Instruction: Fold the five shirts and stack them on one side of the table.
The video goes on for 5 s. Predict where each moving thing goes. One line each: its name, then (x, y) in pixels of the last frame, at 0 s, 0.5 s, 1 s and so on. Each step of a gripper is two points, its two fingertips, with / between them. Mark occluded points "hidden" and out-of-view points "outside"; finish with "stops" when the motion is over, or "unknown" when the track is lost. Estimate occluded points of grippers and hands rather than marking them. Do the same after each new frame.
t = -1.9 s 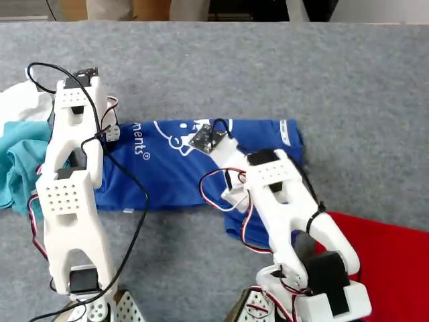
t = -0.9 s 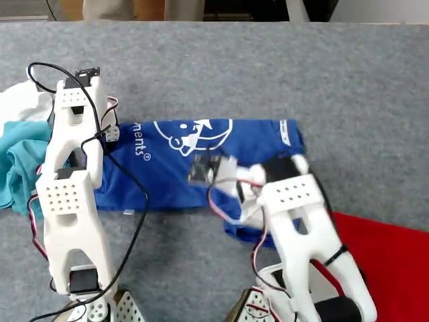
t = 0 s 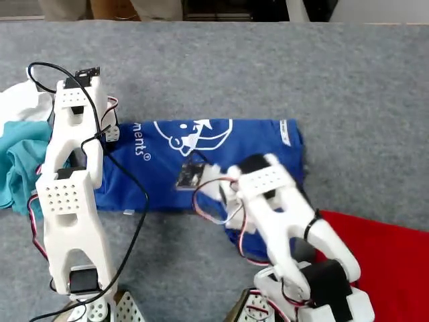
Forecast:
blue printed shirt: (200, 172) (200, 172) (200, 170) (199, 167) (199, 167) (199, 167) (199, 167) (199, 167) (199, 167) (199, 166) (196, 162)
left gripper: (113, 145)/(106, 146) (109, 130)/(94, 133) (110, 137)/(98, 139) (110, 144)/(103, 146) (100, 133)/(89, 135) (89, 141)/(75, 145) (96, 179)/(82, 182) (93, 181)/(83, 184) (93, 183)/(85, 186) stops
right gripper: (249, 228)/(255, 217) (271, 149)/(279, 139) (273, 137)/(279, 129) (274, 126)/(280, 120) (281, 117)/(290, 109) (284, 157)/(291, 145) (267, 228)/(271, 212) (257, 247)/(259, 232) (256, 240)/(258, 230) (256, 230)/(258, 223) (261, 202)/(263, 195)

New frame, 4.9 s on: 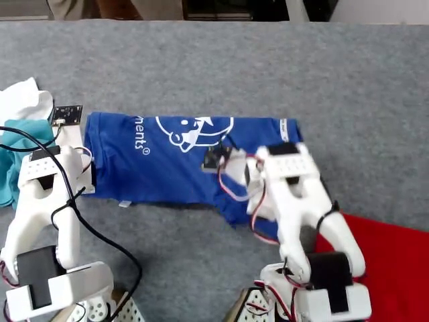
blue printed shirt: (197, 164) (190, 156) (189, 154) (189, 154) (189, 154) (189, 154) (189, 154) (189, 153) (193, 153) (222, 152) (242, 147)
left gripper: (93, 185)/(86, 187) (94, 186)/(87, 188) (94, 186)/(87, 188) (91, 181)/(82, 185) (92, 169)/(78, 176) (101, 159)/(87, 164) (106, 156)/(92, 161) (104, 160)/(95, 163) (113, 154)/(107, 156) (196, 145)/(189, 143) (263, 147)/(256, 145)
right gripper: (263, 213)/(265, 207) (255, 156)/(256, 149) (246, 139)/(250, 129) (250, 134)/(257, 123) (264, 138)/(273, 130) (279, 139)/(289, 136) (286, 140)/(295, 138) (285, 140)/(295, 139) (313, 132)/(324, 133) (376, 133)/(385, 139) (389, 134)/(398, 141)

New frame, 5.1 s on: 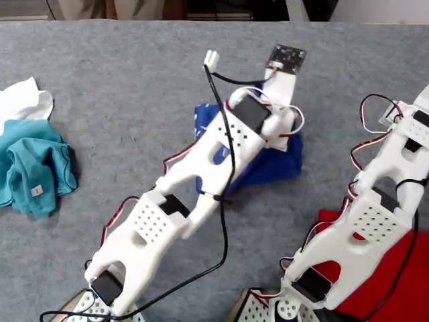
blue printed shirt: (245, 146) (244, 148) (243, 151) (243, 152) (243, 152) (243, 153) (244, 154) (244, 154) (244, 154) (245, 154) (247, 155)
left gripper: (275, 148)/(268, 146) (227, 125)/(216, 123) (179, 103)/(165, 101) (141, 114)/(127, 115) (130, 127)/(117, 130) stops
right gripper: (389, 134)/(398, 141) (347, 129)/(357, 131) (305, 123)/(317, 121) (260, 125)/(271, 120) (244, 131)/(252, 126) (254, 134)/(260, 131) (264, 134)/(270, 131) (280, 150)/(288, 146) (274, 154)/(284, 148) (266, 150)/(275, 144) (268, 150)/(276, 145)

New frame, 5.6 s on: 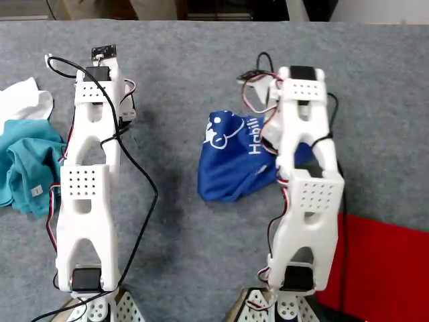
blue printed shirt: (250, 155) (253, 159) (257, 162) (257, 163) (256, 161) (244, 151) (241, 150) (241, 151) (240, 151) (240, 152) (243, 155)
left gripper: (131, 127)/(117, 129) (134, 124)/(120, 126) (137, 121)/(123, 123) (216, 136)/(203, 134) (233, 142)/(225, 140) (214, 133)/(207, 132) (209, 123)/(198, 122) (198, 118)/(186, 119) (185, 115)/(172, 116) (174, 112)/(162, 114) (174, 112)/(162, 114)
right gripper: (271, 151)/(277, 146) (287, 144)/(296, 139) (304, 137)/(315, 132) (328, 127)/(339, 129) (337, 125)/(348, 130) (339, 125)/(349, 130) (312, 125)/(324, 125) (285, 124)/(296, 122) (259, 123)/(270, 119) (241, 125)/(251, 119) (254, 141)/(263, 135)

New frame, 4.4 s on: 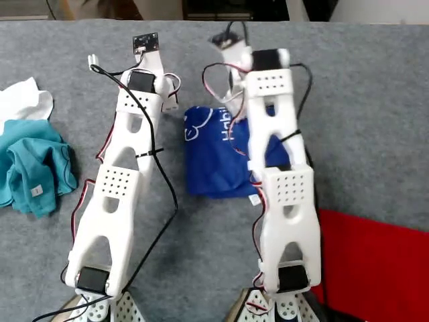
blue printed shirt: (240, 152) (242, 155) (244, 157) (245, 159) (245, 160) (245, 159) (245, 159) (243, 155) (242, 152) (243, 152) (274, 152)
left gripper: (174, 112)/(162, 114) (174, 112)/(162, 114) (174, 112)/(162, 114) (174, 112)/(162, 114) (177, 112)/(165, 114) (196, 111)/(181, 113) (215, 110)/(197, 112) (214, 122)/(199, 124) (213, 129)/(203, 129) (214, 129)/(208, 129) (238, 124)/(231, 125)
right gripper: (239, 122)/(249, 116) (252, 138)/(261, 132) (265, 152)/(273, 147) (280, 167)/(288, 161) (289, 191)/(298, 186) (282, 182)/(294, 181) (275, 174)/(290, 175) (259, 166)/(275, 171) (262, 162)/(274, 166) (271, 159)/(278, 162) (303, 157)/(310, 160)

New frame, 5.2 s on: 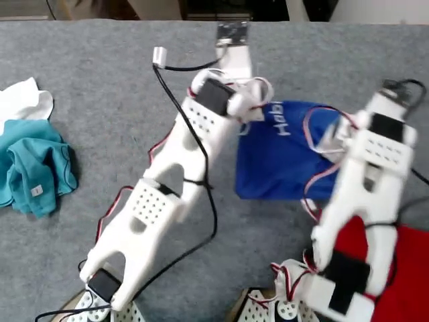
blue printed shirt: (294, 152) (373, 209) (393, 250) (395, 260) stops
teal shirt: (31, 166) (31, 166) (31, 166) (31, 166) (31, 166) (30, 166) (30, 166) (86, 164) (157, 160) (175, 174) (175, 178)
left gripper: (253, 122)/(246, 122) (338, 188)/(331, 186) (365, 215)/(347, 210) (327, 171)/(299, 165) (216, 113)/(195, 111) (122, 134)/(108, 135) (28, 155)/(21, 159) (89, 156)/(83, 159) (189, 152)/(182, 152) (134, 124)/(111, 144) (66, 180)/(51, 195)
right gripper: (323, 156)/(330, 160) (414, 219)/(418, 225) outside outside outside outside (262, 163)/(282, 160) (278, 160)/(297, 159) (298, 157)/(317, 158) (253, 159)/(272, 156) (181, 166)/(200, 155)

